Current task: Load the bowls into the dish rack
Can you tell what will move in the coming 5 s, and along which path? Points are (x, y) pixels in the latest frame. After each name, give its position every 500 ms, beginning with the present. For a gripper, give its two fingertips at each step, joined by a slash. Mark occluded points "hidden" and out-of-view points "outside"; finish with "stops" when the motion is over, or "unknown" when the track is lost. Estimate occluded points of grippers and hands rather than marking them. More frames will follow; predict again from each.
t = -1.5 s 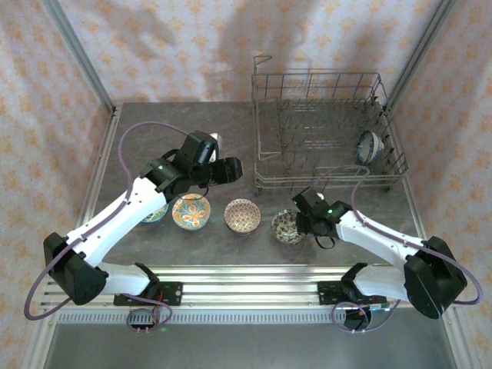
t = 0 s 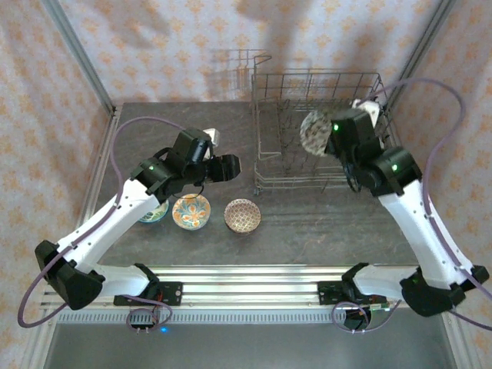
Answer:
pink bowl with black floral interior: (319, 134) (336, 132) (353, 131) (370, 129) (365, 136) (359, 136) (354, 140) (350, 144) (347, 148) stops
robot's left gripper: (219, 168)/(237, 165) (220, 167)/(238, 165) (216, 165)/(234, 163) (216, 168)/(233, 166) (216, 170)/(233, 167) (216, 171)/(233, 168) (214, 171)/(232, 168) (213, 173)/(230, 170) (219, 161)/(236, 157) (243, 134)/(262, 131) (264, 140)/(277, 139)
robot's right gripper: (345, 135)/(345, 135) (372, 115)/(372, 115) (378, 115)/(378, 115) (374, 122)/(374, 122) (368, 127)/(368, 127) (361, 126)/(361, 126) (352, 131)/(354, 129) (343, 140)/(350, 135) (340, 136)/(357, 130) (342, 161)/(366, 161) (340, 166)/(363, 171)

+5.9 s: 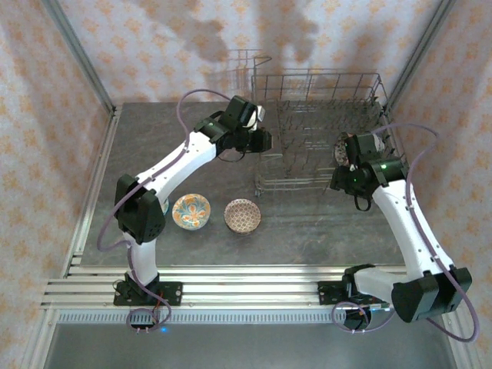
pink bowl with black floral interior: (345, 150) (344, 151) (342, 151) (340, 151) (339, 151) (339, 151) (337, 152) stops
wire dish rack: (326, 131) (323, 134) (321, 136) (319, 137) (318, 138) (318, 138) (315, 140) (310, 144) (308, 146) stops
robot's left gripper: (265, 145)/(270, 144) (267, 156)/(271, 155) (266, 167)/(274, 166) (249, 153)/(269, 152) (240, 129)/(258, 127) (254, 131)/(261, 129) (250, 136)/(256, 134) (250, 142)/(255, 140) (251, 150)/(257, 148) (250, 162)/(266, 158) (218, 152)/(235, 146)
robot's right gripper: (339, 183)/(359, 189) (346, 178)/(367, 184) (350, 177)/(372, 183) (354, 181)/(377, 187) (354, 183)/(376, 190) (354, 181)/(377, 188) (355, 179)/(377, 187) (358, 176)/(381, 183) (362, 177)/(385, 184) (366, 173)/(389, 181) (365, 169)/(388, 177)

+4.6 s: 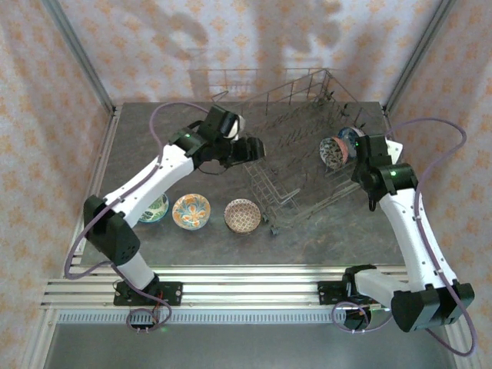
robot's left gripper: (244, 158)/(261, 153) (215, 161)/(231, 157) (219, 200)/(231, 199) (220, 213)/(232, 212) (220, 217)/(229, 216) (224, 217)/(228, 217) stops
robot's right gripper: (367, 173)/(391, 181) (362, 166)/(385, 174) (344, 168)/(364, 173) stops

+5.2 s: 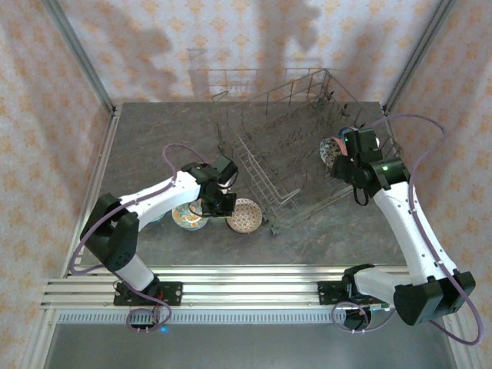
brown lattice-patterned bowl: (244, 215) (243, 206) (230, 187) (235, 155) (245, 147) (255, 145) (261, 144) hidden hidden (342, 137) (338, 142)
robot's left gripper: (228, 215)/(228, 215) (228, 204)/(228, 204) (210, 190)/(211, 190) (213, 149)/(213, 149) (233, 146)/(234, 146) (240, 145)/(240, 145) (246, 143)/(246, 143) (240, 141)/(257, 141) (206, 156)/(225, 154) (201, 167)/(219, 164) (201, 166)/(218, 163)
robot's right gripper: (341, 168)/(361, 174) (339, 167)/(359, 172) (327, 161)/(346, 165) (289, 150)/(304, 150) (275, 148)/(286, 148) (275, 145)/(285, 145) (282, 145)/(284, 145) (299, 143)/(300, 143) (352, 129)/(352, 129) (349, 128)/(349, 128) (342, 138)/(343, 138)

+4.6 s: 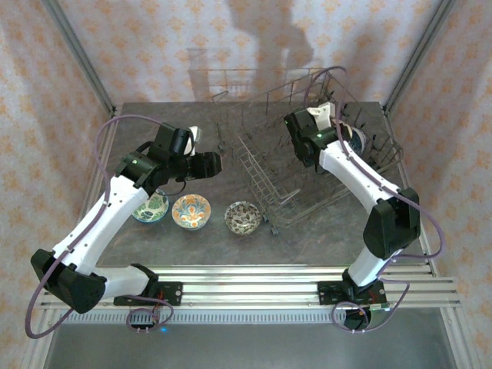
brown lattice-patterned bowl: (342, 137) (337, 143) (334, 142) (333, 143) (332, 145) (331, 148) (327, 150) (326, 153) (325, 155) hidden hidden
robot's left gripper: (201, 167)/(218, 164) (201, 166)/(218, 163) (201, 166)/(218, 163) (201, 166)/(217, 163) (200, 169)/(216, 166) (200, 171)/(216, 168) (200, 171)/(216, 168) (200, 171)/(217, 168) (200, 175)/(216, 172) (199, 194)/(216, 190) (215, 212)/(231, 209)
robot's right gripper: (347, 132)/(348, 132) (342, 137)/(342, 137) (340, 135)/(341, 135) (337, 136)/(337, 136) (336, 137)/(336, 137) (334, 140)/(334, 140) (329, 142)/(331, 139) (326, 147)/(330, 142) (325, 154)/(332, 147) (325, 154)/(343, 143) (332, 151)/(358, 145)

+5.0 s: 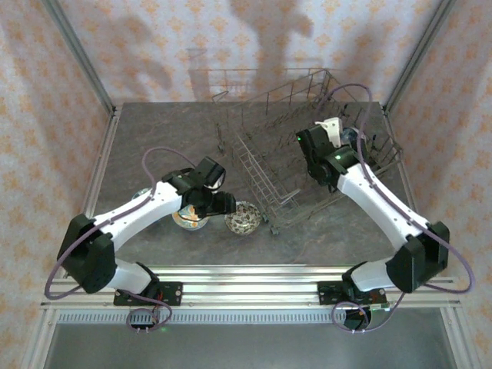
black and white leaf-patterned bowl: (242, 218) (242, 218) (244, 218) (247, 218) (244, 214) (237, 202) (235, 170) (243, 155) (250, 154) (256, 152) (270, 147)
robot's left gripper: (215, 212)/(232, 209) (223, 215)/(238, 213) (228, 217)/(236, 216) (230, 218)/(235, 217) (232, 220)/(232, 220) (222, 207)/(222, 207) (212, 166)/(212, 166) (224, 154)/(224, 154) (232, 154)/(232, 154) (236, 153)/(236, 153) (237, 151)/(250, 151)
robot's right gripper: (332, 151)/(359, 146) (334, 156)/(363, 154) (330, 160)/(358, 157) (329, 161)/(357, 157) (333, 158)/(362, 154) (323, 148)/(352, 147) (293, 146)/(314, 145) (269, 151)/(284, 148) (268, 150)/(277, 149) (271, 151)/(274, 150) (284, 149)/(284, 149)

